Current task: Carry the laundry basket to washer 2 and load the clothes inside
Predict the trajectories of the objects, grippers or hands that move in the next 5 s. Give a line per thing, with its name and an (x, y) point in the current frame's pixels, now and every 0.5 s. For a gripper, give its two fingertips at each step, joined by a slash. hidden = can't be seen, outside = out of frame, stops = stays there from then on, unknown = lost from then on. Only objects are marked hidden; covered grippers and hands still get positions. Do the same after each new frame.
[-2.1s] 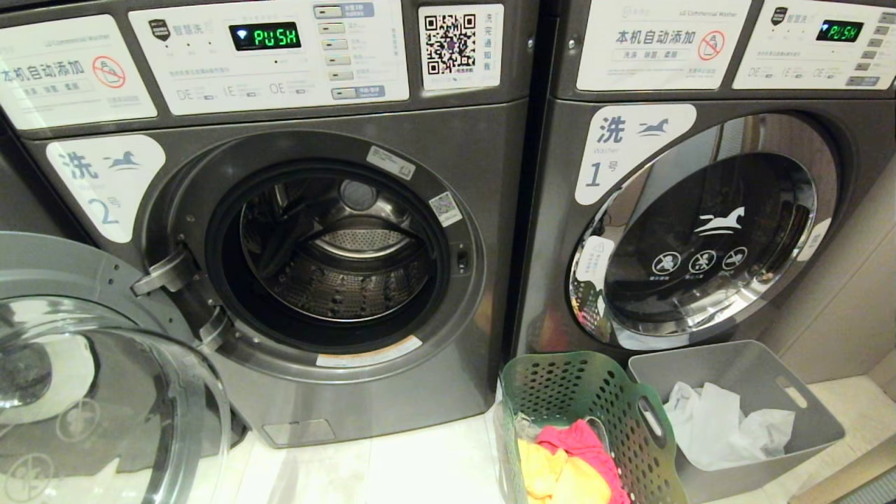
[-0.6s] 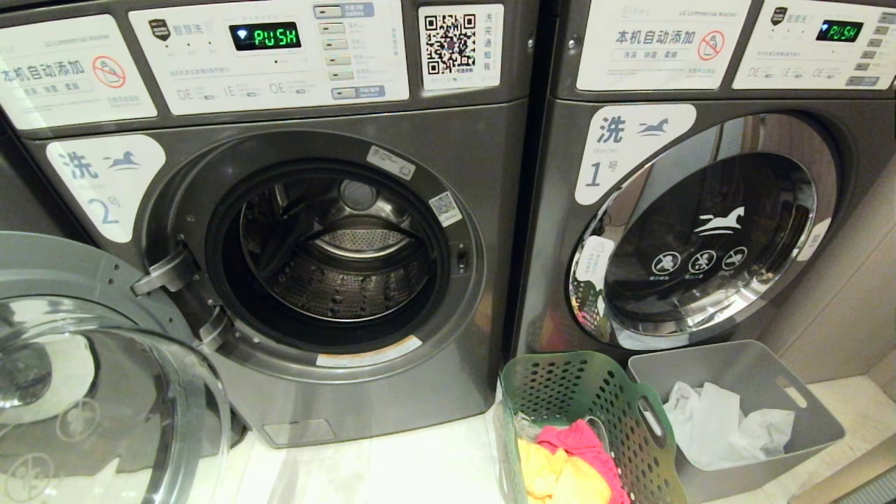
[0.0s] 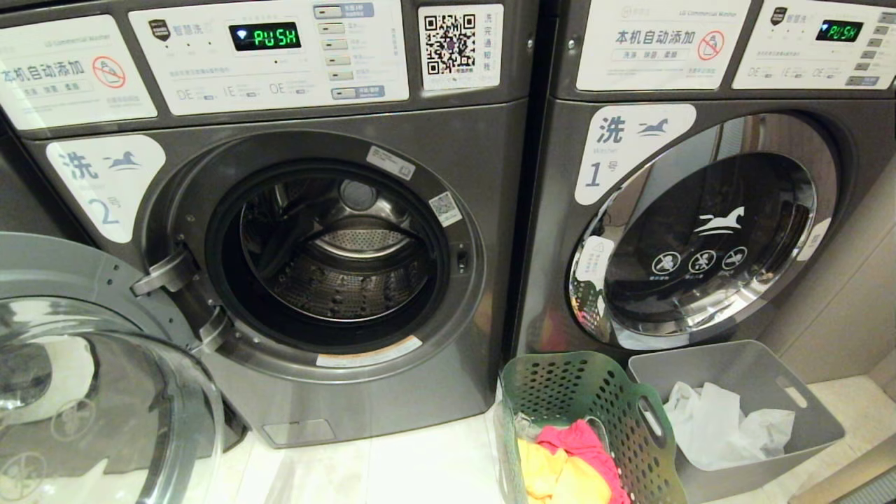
round glass washer door: (60, 392) (51, 391) (43, 385) (36, 379) (31, 373) (33, 375) (34, 375) (33, 374) (31, 372) stops

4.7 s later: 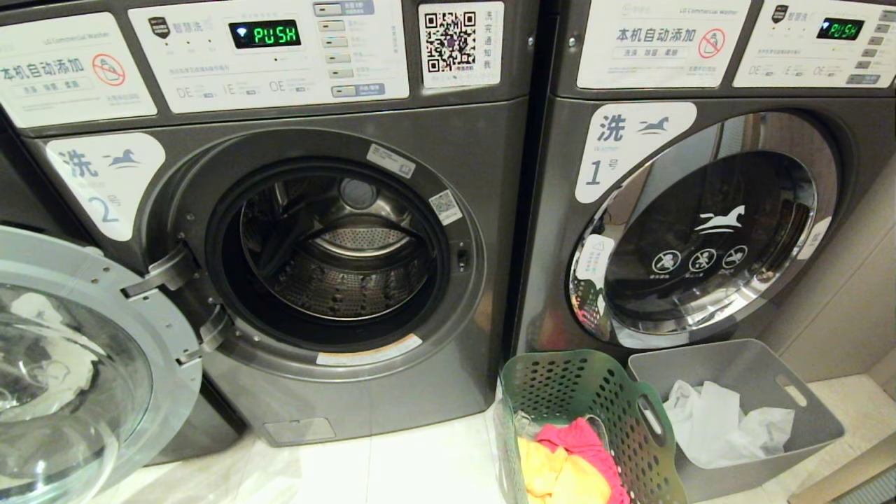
round glass washer door: (31, 372) (24, 368) (16, 369) (10, 375) (6, 378) (6, 390) (5, 399) stops
yellow garment: (561, 479) (562, 474) (565, 463) (568, 451) (571, 437) (576, 423) (580, 414) stops
pink-red garment: (582, 465) (583, 461) (586, 452) (590, 442) (594, 428) (598, 415) (601, 405) stops
robot's right gripper: outside outside outside outside outside outside outside outside (789, 468)/(791, 466) (699, 475)/(701, 475) (627, 438)/(629, 438)

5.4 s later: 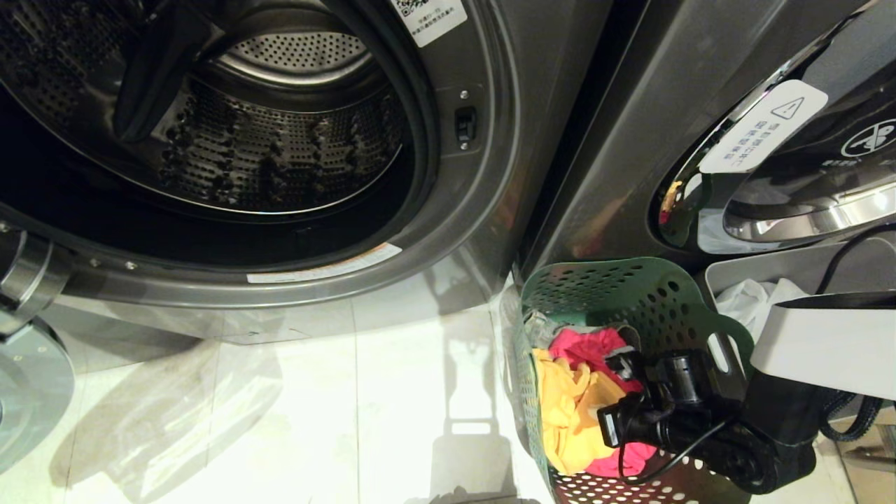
yellow garment: (581, 413) (581, 413) (581, 413) (581, 413) (581, 414) (581, 415) (581, 417) (582, 416) (582, 414) (596, 420) (693, 438)
robot's right gripper: (594, 411)/(596, 410) (579, 396)/(580, 396) (559, 380)/(586, 375) (537, 403)/(577, 391) (529, 408)/(573, 393) (530, 416)/(576, 400) (536, 423)/(575, 409) (554, 417)/(558, 416) (567, 408)/(570, 407) (605, 426)/(609, 424) (737, 473)/(743, 470)

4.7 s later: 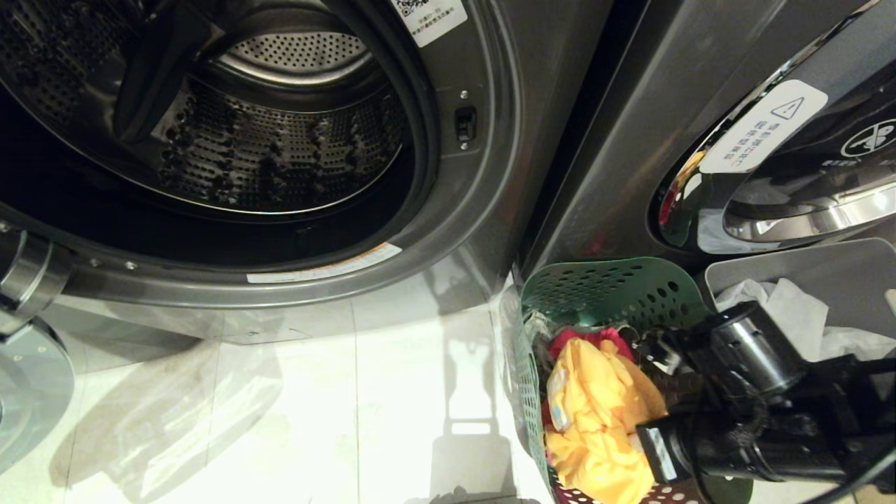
round glass washer door: (4, 398) (4, 398) (4, 399) (4, 401) (8, 399) (12, 396) (49, 331) (115, 211) (133, 197) stops
yellow garment: (602, 423) (726, 448) (784, 478) (794, 485) (796, 485) (797, 486) (795, 483) (790, 478) (702, 397) (621, 302) (629, 242)
pink-red garment: (601, 403) (601, 403) (600, 403) (601, 403) (622, 404) (643, 406) (698, 430) (785, 476) (797, 488) stops
robot's right gripper: (633, 437)/(637, 436) (794, 498)/(800, 495) outside outside outside outside outside outside (748, 439)/(753, 434) (659, 311)/(665, 309) (664, 219)/(671, 218)

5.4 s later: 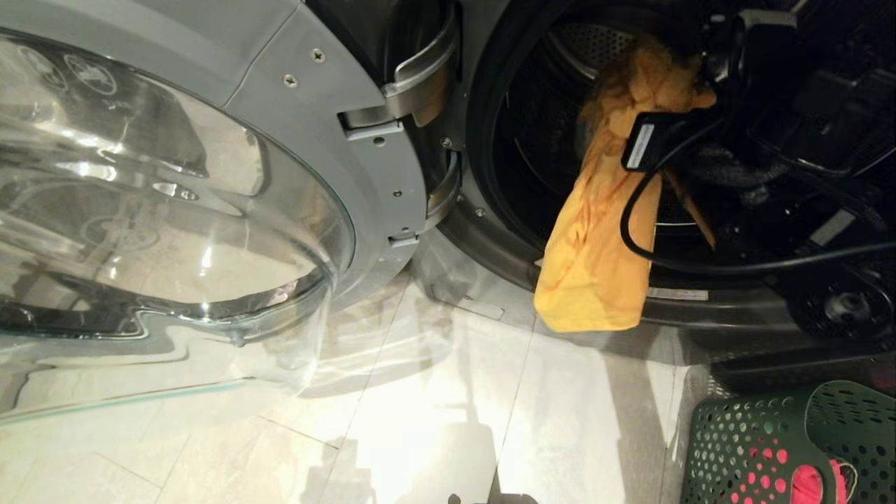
round glass washer door: (136, 197) (136, 197) (136, 197) (136, 197) (136, 197) (136, 197) (136, 197) (136, 197) (136, 197) (136, 197) (115, 209)
yellow garment: (616, 196) (637, 153) (647, 130) (641, 135) (630, 153) (624, 165) (620, 170) (620, 171) (620, 171) (620, 171) (601, 168)
robot's right gripper: (667, 105)/(674, 105) (725, 28)/(733, 29) outside (729, 8)/(736, 9) (688, 94)/(695, 94) (660, 106)/(718, 102) (636, 181)/(714, 165) (747, 308)/(846, 290) (859, 467)/outside outside outside

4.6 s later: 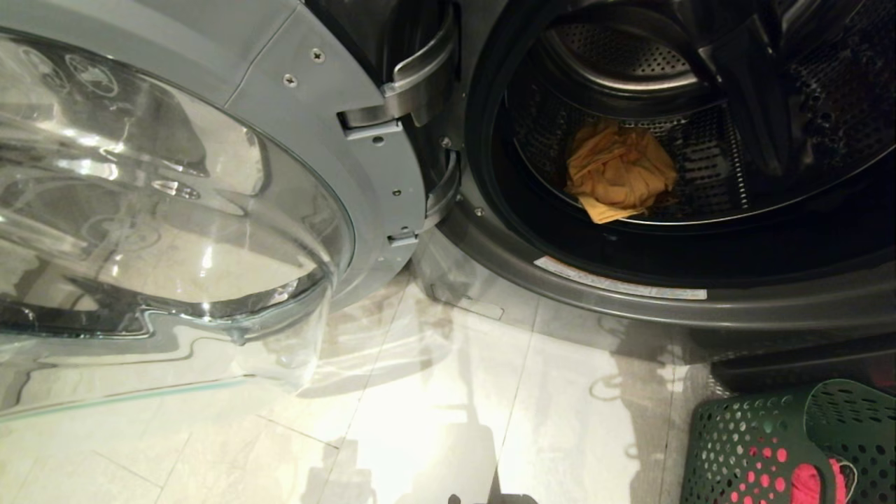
round glass washer door: (136, 197) (107, 221) (25, 364) (15, 385) stops
yellow garment: (620, 171) (587, 168) (428, 164) (402, 168) stops
pink-red garment: (791, 490) (771, 477) (686, 428) (670, 418) stops
robot's right gripper: outside outside outside (892, 474)/(895, 475) (810, 472)/(848, 479) (749, 461)/(815, 475) (699, 428)/(763, 442) (667, 412)/(722, 415) (647, 397)/(698, 397) (638, 395)/(679, 391) (651, 397)/(662, 395)

